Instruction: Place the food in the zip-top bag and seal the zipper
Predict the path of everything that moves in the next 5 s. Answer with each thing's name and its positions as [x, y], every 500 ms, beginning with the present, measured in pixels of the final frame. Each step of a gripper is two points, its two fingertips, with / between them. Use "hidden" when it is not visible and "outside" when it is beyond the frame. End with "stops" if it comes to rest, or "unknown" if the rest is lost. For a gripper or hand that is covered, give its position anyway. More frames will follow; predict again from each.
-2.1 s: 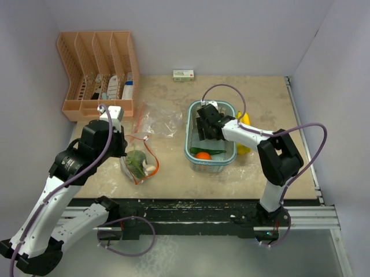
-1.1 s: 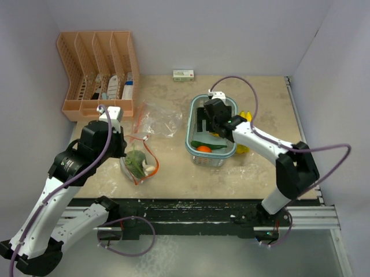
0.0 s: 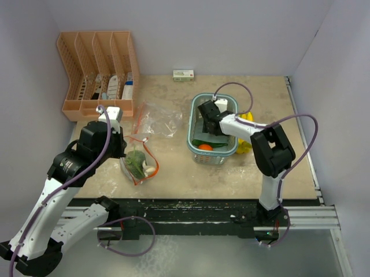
yellow bell pepper: hidden hidden [153, 146] [136, 155] [139, 153] [142, 159] [142, 162] [141, 162] [142, 163] [140, 161] [135, 160]
round green melon: [135, 161] [135, 161] [135, 161] [134, 161] [130, 162] [128, 163] [128, 164] [127, 164] [124, 165] [131, 164] [149, 163]
white mushroom: [148, 168] [147, 168] [147, 168] hidden hidden hidden hidden hidden hidden hidden [153, 162]
robot's right gripper: [211, 130]/[225, 131] [198, 114]/[214, 113] [148, 164]/[159, 150] [136, 172]/[148, 160] [129, 156]/[148, 144] [142, 155]/[161, 144] [154, 165]/[166, 159] [154, 166]/[162, 162] [154, 167]/[158, 166] [156, 161]/[156, 161] [153, 152]/[153, 152]

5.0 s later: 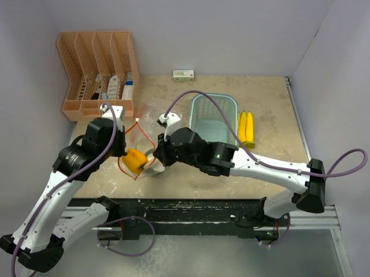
yellow bell pepper: [135, 160] [147, 157] [148, 158] [148, 159] [150, 161] [152, 162] [151, 162] [151, 162] [153, 162] [164, 170] [174, 170]
clear zip-top bag with orange zipper: [140, 152] [151, 148] [151, 150] [152, 151] [154, 153] [155, 154] [155, 156] [156, 155] [156, 154] [171, 166] [185, 171]
round green melon: [150, 163] [165, 156] [164, 158] [162, 159] [162, 157] [162, 155] [161, 156] [162, 158] [164, 161] [184, 173] [199, 179]
white mushroom: [153, 162] [168, 155] [166, 157] [165, 158] hidden hidden hidden hidden hidden hidden [189, 162]
robot's left gripper: [125, 144]/[125, 144] [133, 143]/[133, 143] [140, 137]/[140, 137] [141, 146]/[141, 146] [139, 145]/[139, 145] [140, 143]/[140, 143] [140, 143]/[140, 143] [140, 143]/[140, 143] [140, 143]/[140, 143] [139, 142]/[152, 143] [133, 138]/[149, 146]
robot's right gripper: [154, 152]/[154, 152] [163, 144]/[163, 144] [150, 154]/[150, 154] [159, 145]/[161, 144] [162, 147]/[176, 140] [153, 181]/[169, 172] [153, 174]/[169, 173] [149, 175]/[161, 176] [160, 170]/[160, 170] [180, 163]/[180, 163] [192, 163]/[192, 163]

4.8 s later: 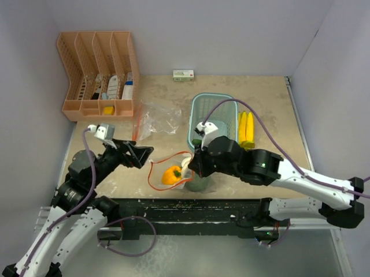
yellow bell pepper: [172, 175] [178, 161] [189, 159] [188, 175] [186, 185] [185, 190] [185, 187] [184, 187] [184, 182] [184, 175] [185, 174]
clear zip-top bag with orange zipper: [182, 174] [189, 166] [200, 167] [202, 181] [203, 189] [202, 191] [203, 190] [204, 188] [190, 184] [174, 179] [169, 179]
round green melon: [197, 180] [204, 176] [217, 178] [221, 190] [221, 198] [220, 200] [220, 199] [219, 197] [196, 191] [169, 186] [164, 185]
white mushroom: [186, 166] [194, 156] [205, 156] [206, 168] [205, 175] [203, 178] [202, 175] [200, 173] hidden hidden hidden
robot's left gripper: [136, 141]/[152, 147] [135, 142]/[147, 158] [144, 152]/[149, 164] [160, 141]/[164, 157] [162, 154]/[160, 179] [167, 151]/[163, 178] [170, 159]/[162, 184] [175, 176]/[174, 176] [169, 169]/[169, 169] [176, 160]/[176, 160] [169, 163]/[169, 163]
robot's right gripper: [189, 165]/[189, 165] [197, 155]/[197, 155] [208, 155]/[208, 155] [214, 171]/[214, 171] [213, 174]/[213, 174] [211, 178]/[211, 178] [209, 178]/[209, 178] [210, 172]/[210, 172] [213, 165]/[215, 162] [194, 174]/[207, 154] [175, 175]/[185, 152]

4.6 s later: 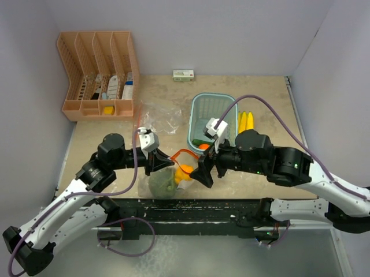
round green melon: [162, 184] [165, 186] [168, 188] [169, 186] [169, 183] [171, 183] [172, 182] [173, 183] stops
robot's left gripper: [174, 161]/[174, 162] [168, 163]/[168, 164] [166, 167]/[167, 168] [166, 170]/[166, 171] [164, 165]/[164, 167] [160, 155]/[164, 176] [162, 146]/[170, 168] [166, 150]/[172, 164] [171, 150]/[174, 161] [177, 158]/[177, 160] [171, 160]/[171, 160]
robot's right gripper: [189, 174]/[202, 153] [171, 174]/[180, 151] [164, 184]/[166, 160] [165, 179]/[165, 179] [170, 168]/[170, 168] [171, 166]/[171, 166] [171, 166]/[171, 166] [174, 167]/[174, 167] [174, 171]/[174, 171] [176, 171]/[176, 171] [176, 172]/[178, 168]

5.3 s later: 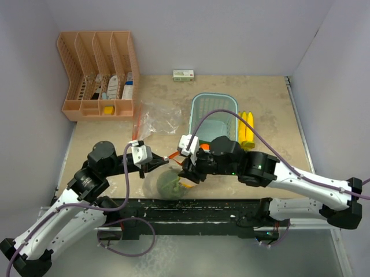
yellow bell pepper: [186, 178] [184, 179] [180, 180] [180, 180] [179, 180] [178, 176] stops
clear zip-top bag with orange zipper: [169, 178] [169, 179] [166, 181] [166, 181] [165, 181] [163, 181] [162, 180] stops
round green melon: [171, 185] [162, 181] [158, 183] [157, 183] [157, 183] [158, 185] [157, 185] [156, 183] [155, 183] stops
robot's left gripper: [169, 160]/[169, 160] [168, 163]/[168, 163] [166, 163]/[166, 163] [166, 163]/[166, 163] [165, 163]/[165, 163] [164, 162]/[164, 162] [164, 162]/[164, 162] [164, 162]/[164, 162] [164, 162]/[164, 162] [163, 162]/[163, 162] [161, 160]/[161, 160]
robot's right gripper: [178, 174]/[180, 165] [163, 166]/[163, 158] [163, 163]/[163, 161] [161, 165]/[161, 163] [159, 166]/[159, 166] [165, 164]/[165, 164] [166, 173]/[173, 147] [163, 171]/[165, 154] [159, 166]/[160, 156] [159, 160]/[159, 160] [163, 156]/[164, 156]

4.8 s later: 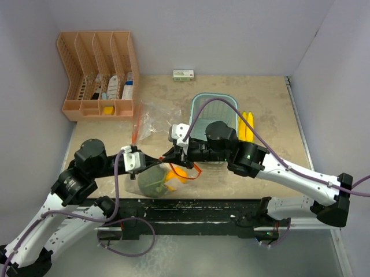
clear zip-top bag with orange zipper: [161, 178] [163, 178] [164, 178] [165, 178] [165, 178] [165, 178] [165, 178] [162, 177] [158, 175] [161, 173] [166, 171]
round green melon: [153, 181] [154, 182] [156, 182] [157, 182] [157, 183] [157, 183] [156, 183] [153, 182] [151, 180] [154, 175] [158, 172]
robot's left gripper: [161, 161]/[161, 161] [161, 159]/[161, 159] [165, 159]/[165, 159] [165, 158]/[166, 163] [164, 149]/[169, 169] [171, 161]/[171, 161] [169, 160]/[169, 160] [165, 160]/[165, 160] [163, 156]/[163, 156] [152, 146]/[152, 146] [156, 145]/[159, 151]
robot's right gripper: [162, 157]/[162, 157] [164, 156]/[164, 156] [164, 156]/[165, 156] [164, 157]/[164, 156] [164, 158]/[164, 157] [165, 157]/[165, 157] [165, 156]/[165, 155] [166, 157]/[166, 156] [167, 157]/[167, 156] [172, 157]/[172, 156] [176, 162]/[176, 162]

